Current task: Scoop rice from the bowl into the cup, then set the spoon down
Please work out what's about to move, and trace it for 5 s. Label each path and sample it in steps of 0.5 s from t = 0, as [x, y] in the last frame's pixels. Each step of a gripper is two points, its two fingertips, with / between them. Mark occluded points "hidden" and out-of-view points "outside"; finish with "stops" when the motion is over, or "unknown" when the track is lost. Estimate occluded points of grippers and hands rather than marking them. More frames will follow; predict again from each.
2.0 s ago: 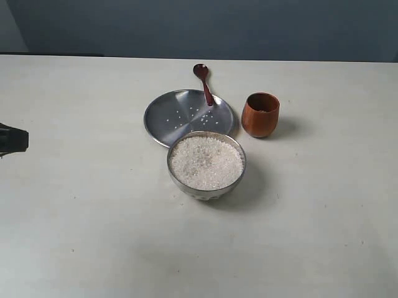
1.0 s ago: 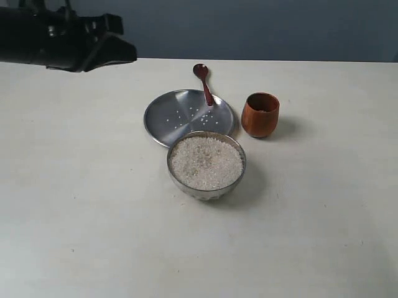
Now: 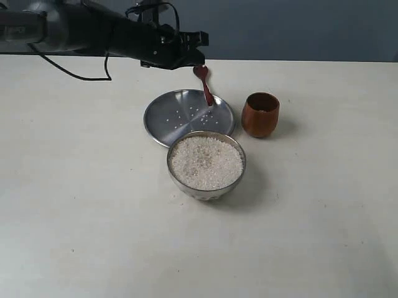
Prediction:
dark red wooden spoon: [204, 83] [204, 83] [205, 83] [209, 80] [215, 75] [203, 58] [177, 80] [175, 102] [176, 110] [175, 114] [175, 115]
robot's left gripper: [202, 62]/[202, 62] [198, 86]/[198, 86] [196, 92]/[212, 88] [207, 102]/[222, 97] [215, 99]/[218, 98] [196, 80]/[199, 80] [152, 101]/[155, 102] [158, 127]/[161, 127] [164, 129]/[167, 129] [155, 130]/[164, 131] [144, 107]/[152, 107]

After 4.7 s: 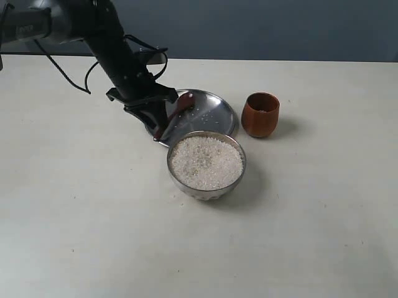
robot's left gripper: [154, 130]/[165, 131] [125, 62]/[125, 62] outside outside outside outside outside outside outside outside outside

